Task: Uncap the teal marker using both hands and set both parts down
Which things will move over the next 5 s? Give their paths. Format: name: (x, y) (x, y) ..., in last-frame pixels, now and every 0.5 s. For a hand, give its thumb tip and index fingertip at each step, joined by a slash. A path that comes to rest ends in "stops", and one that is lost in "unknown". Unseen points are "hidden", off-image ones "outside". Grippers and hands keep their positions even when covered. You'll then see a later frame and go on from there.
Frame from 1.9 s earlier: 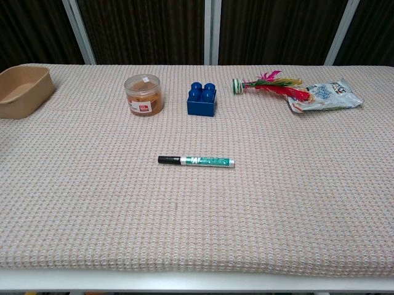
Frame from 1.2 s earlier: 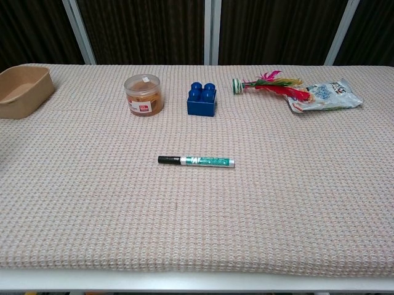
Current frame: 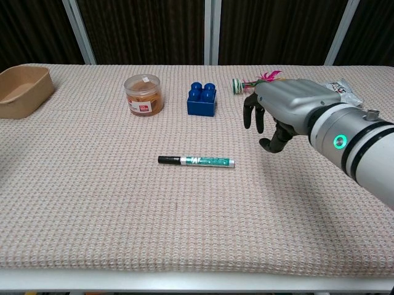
teal marker body: (204, 162) (204, 162) (204, 162) (204, 162) (204, 162) (205, 162) (214, 153) (237, 117) (243, 90) (225, 92) (207, 92)
black marker cap: (169, 160) (169, 160) (169, 160) (169, 160) (169, 160) (170, 162) (179, 159) (199, 120) (204, 93) (185, 94) (167, 93)
left robot hand: outside outside outside outside outside outside outside outside (28, 143)/(55, 87) (84, 130)/(103, 82) (103, 114)/(114, 74)
right robot hand: (261, 141)/(247, 127) (236, 154)/(223, 138) (228, 162)/(216, 146) (223, 166)/(212, 150) (218, 169)/(207, 154) (218, 169)/(208, 158) (225, 158)/(216, 149) (247, 123)/(239, 114) (254, 96)/(244, 87) (236, 97)/(227, 87) (218, 98)/(207, 87)

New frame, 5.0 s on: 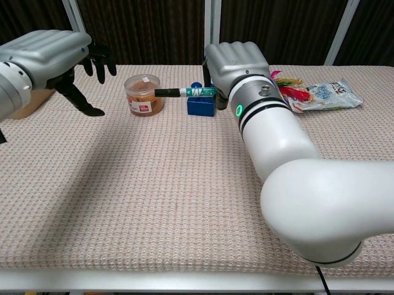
teal marker body: (207, 92) (194, 93) (184, 95) (177, 96) (175, 99) (174, 100) (176, 99) (195, 100) (233, 118) (236, 142) (236, 144)
black marker cap: (167, 93) (155, 93) (144, 95) (137, 96) (135, 99) (134, 100) (132, 98) (124, 101) (113, 131) (119, 154) (119, 154)
left robot hand: (103, 114)/(114, 74) (114, 110)/(120, 76) (124, 108)/(126, 79) (132, 110)/(132, 87) (134, 106)/(132, 89) (134, 109)/(130, 94) (132, 105)/(128, 95) (124, 109)/(119, 98) (111, 136)/(108, 120) (95, 144)/(100, 105) (33, 110)/(36, 64)
right robot hand: (218, 98)/(207, 87) (204, 98)/(195, 88) (192, 101)/(185, 90) (185, 102)/(178, 92) (183, 104)/(176, 95) (182, 105)/(175, 95) (184, 105)/(178, 95) (204, 106)/(197, 96) (242, 122)/(235, 108) (265, 131)/(252, 100) (328, 88)/(310, 50)

